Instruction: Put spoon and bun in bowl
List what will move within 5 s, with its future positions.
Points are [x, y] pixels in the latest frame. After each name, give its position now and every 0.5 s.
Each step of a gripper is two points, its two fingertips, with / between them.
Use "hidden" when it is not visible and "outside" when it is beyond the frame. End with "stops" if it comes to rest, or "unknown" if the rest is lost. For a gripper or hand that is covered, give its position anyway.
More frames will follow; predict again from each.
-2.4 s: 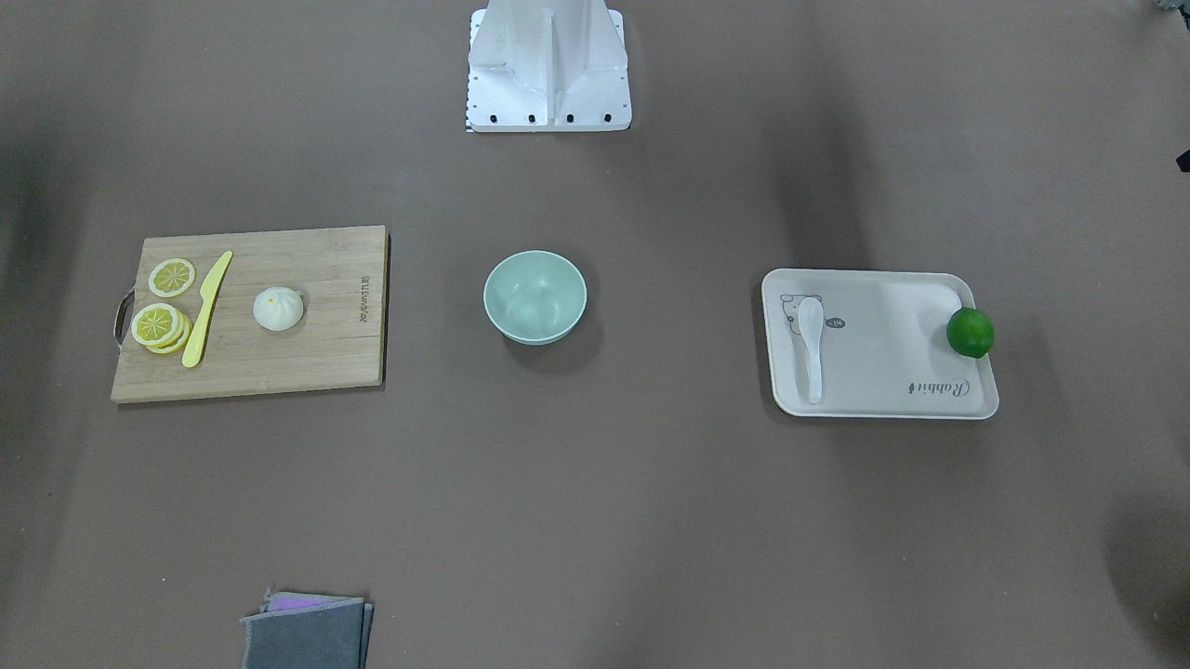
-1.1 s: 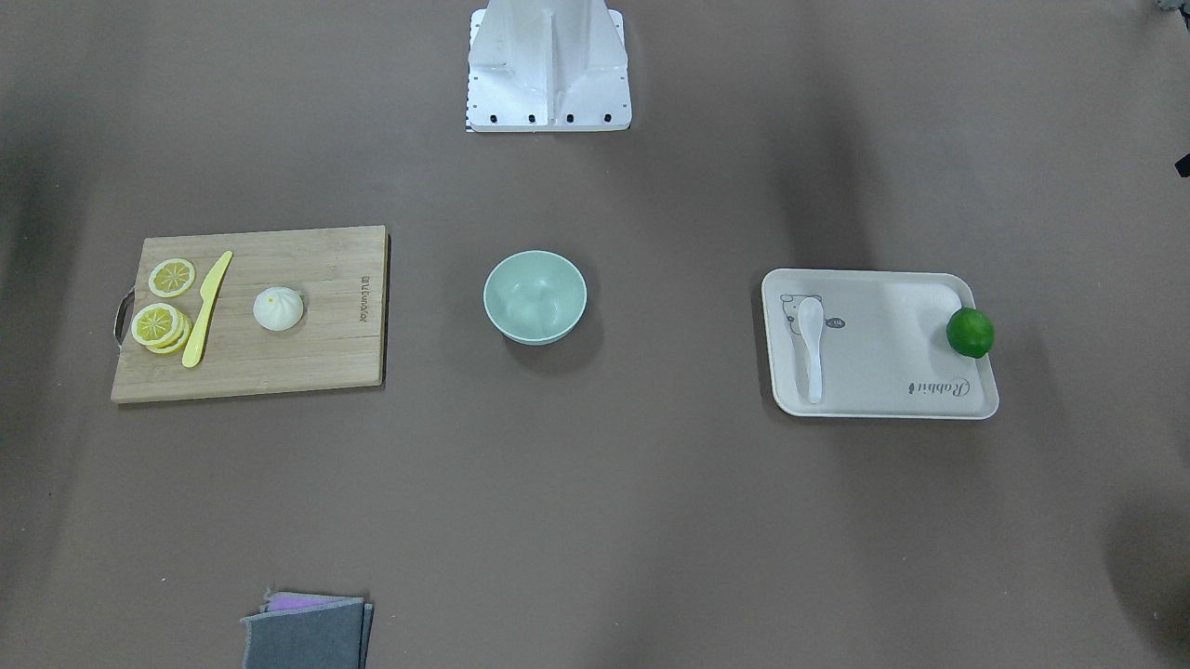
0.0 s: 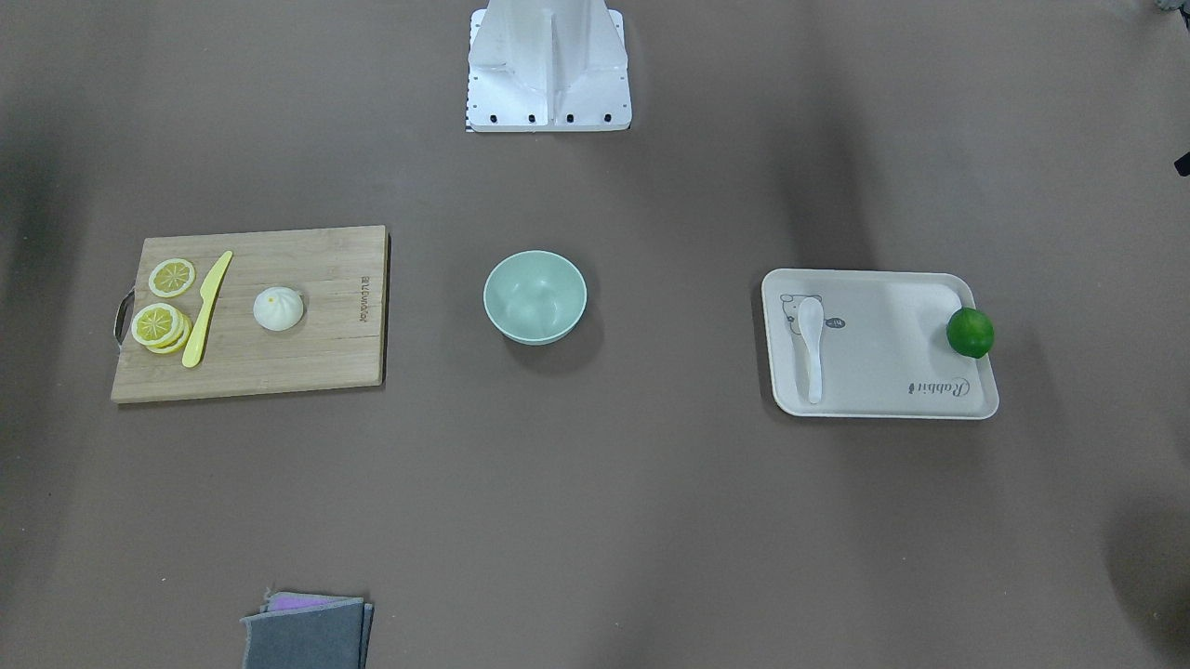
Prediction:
white spoon: [811, 346] [811, 346] [811, 346] [811, 346] [811, 346] [811, 346] [811, 346] [811, 346] [788, 343] [738, 337] [685, 331]
robot's left gripper: outside/[1180, 171] outside/[1181, 174] outside/[1160, 195] [1147, 251]/[1086, 246] [1005, 299]/[945, 300] [895, 336]/[840, 335] [839, 350]/[792, 347] [819, 352]/[795, 350] [809, 350]/[795, 348] [765, 342]/[749, 340] [689, 330]/[673, 329]
robot's right gripper: outside outside outside [61, 290]/outside [197, 286]/[129, 312] [266, 281]/[201, 307] [284, 279]/[219, 305] [290, 279]/[226, 305] [293, 279]/[229, 306] [304, 284]/[243, 309] [294, 298]/[252, 314]

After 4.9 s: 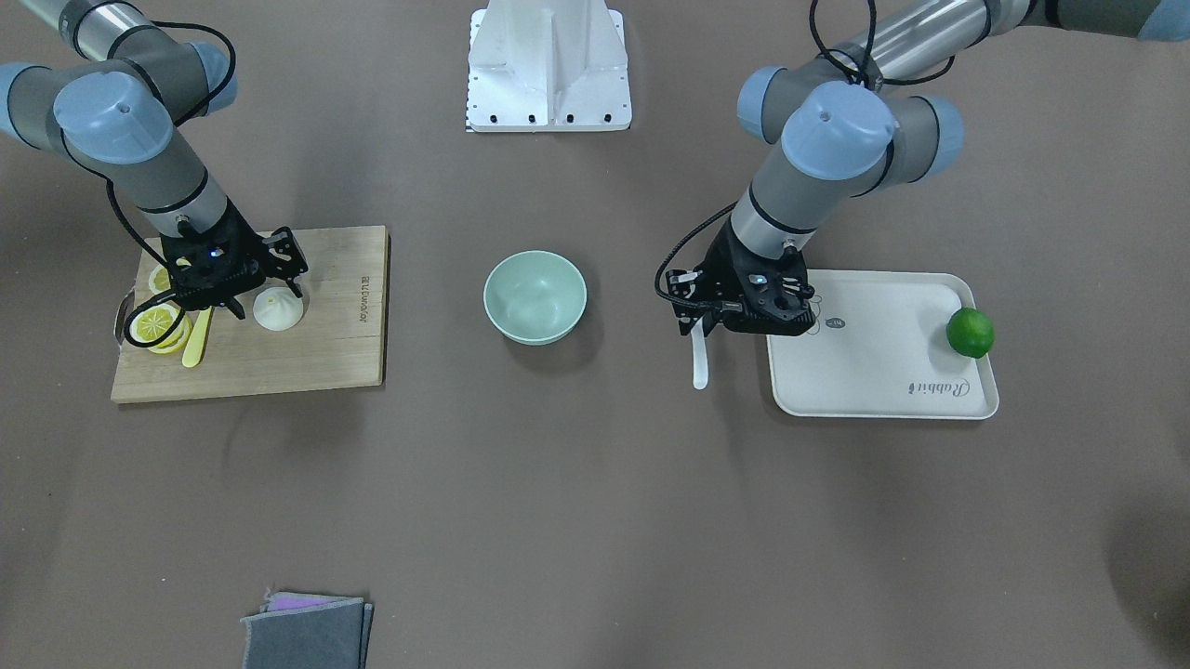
white spoon: [697, 333] [637, 327] [580, 321] [565, 321] [550, 320] stops
white bun: [277, 308] [303, 311] [330, 314] [399, 303] [469, 291] [505, 290] [510, 296] [513, 302] stops
robot's left gripper: [701, 334]/[685, 332] [647, 326]/[631, 326] [582, 320]/[566, 320] [555, 303]/[540, 302] [642, 290]/[588, 286] [757, 281]/[693, 275] [792, 299]/[729, 298] [814, 310]/[751, 310] [982, 342]/[911, 334] [1152, 306]/[1081, 295] outside/[1176, 250]
robot's right gripper: [299, 294]/[246, 314] [284, 306]/[271, 311] [330, 306]/[320, 311] [393, 295]/[385, 298] [465, 283]/[458, 286] [535, 281]/[524, 286] [540, 271]/[486, 291] [495, 281]/[428, 304] [265, 329]/[189, 354] [22, 354]/outside outside

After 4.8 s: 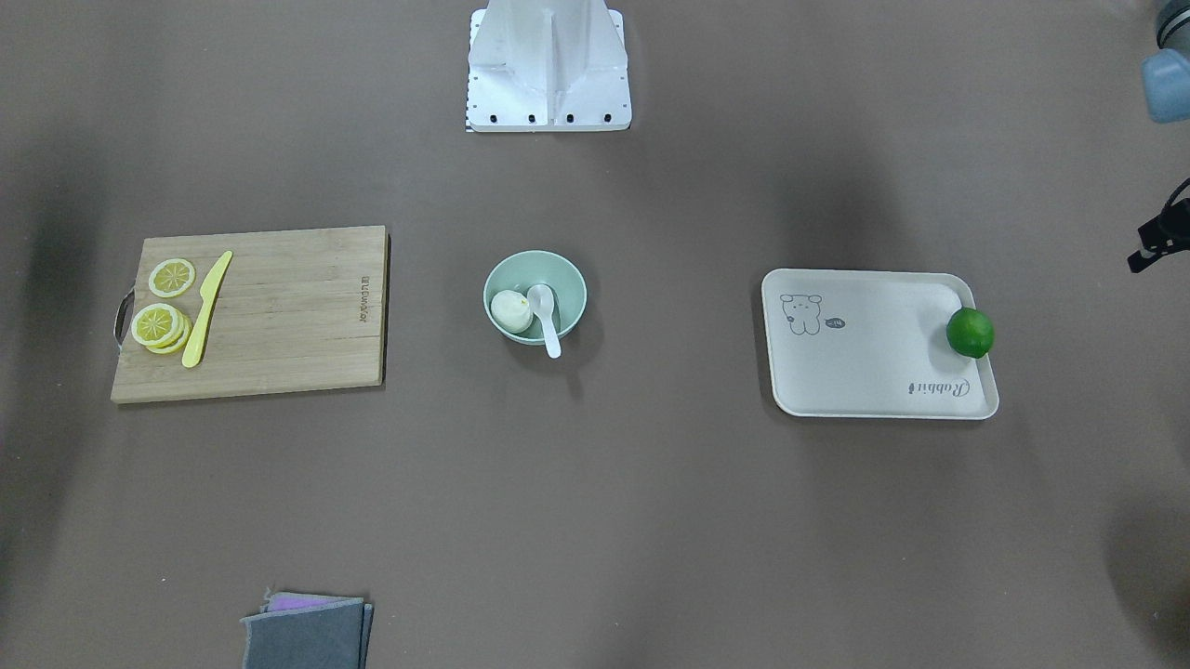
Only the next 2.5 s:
robot's left gripper: outside/[1134, 267] outside/[1188, 238] outside/[1176, 222] outside/[1176, 222] outside/[1186, 217] outside/[1186, 212]

